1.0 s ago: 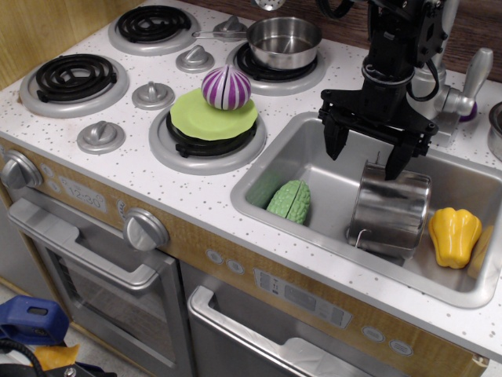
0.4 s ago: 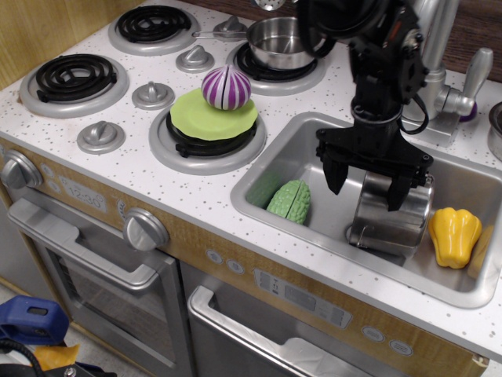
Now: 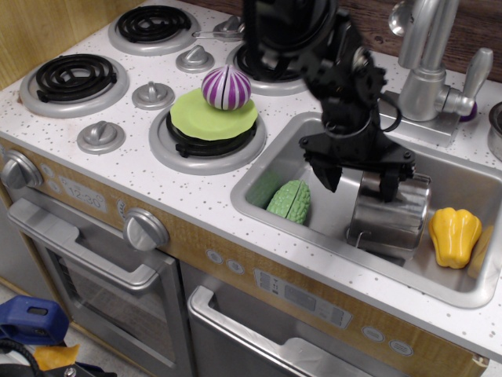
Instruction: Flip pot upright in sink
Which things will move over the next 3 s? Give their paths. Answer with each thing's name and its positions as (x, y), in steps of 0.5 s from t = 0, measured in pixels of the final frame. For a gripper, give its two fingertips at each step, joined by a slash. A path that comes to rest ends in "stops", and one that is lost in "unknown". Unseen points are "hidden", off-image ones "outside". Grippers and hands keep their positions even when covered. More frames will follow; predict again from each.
stainless steel pot: (389, 214) (393, 214) (398, 212) (404, 216) (411, 219) (377, 211) (366, 207)
black robot gripper: (332, 192)/(387, 201) (348, 191)/(405, 194) (372, 187)/(433, 181) (383, 194)/(439, 187) (401, 199)/(429, 196) (394, 196)/(412, 196) (394, 196)/(407, 198)

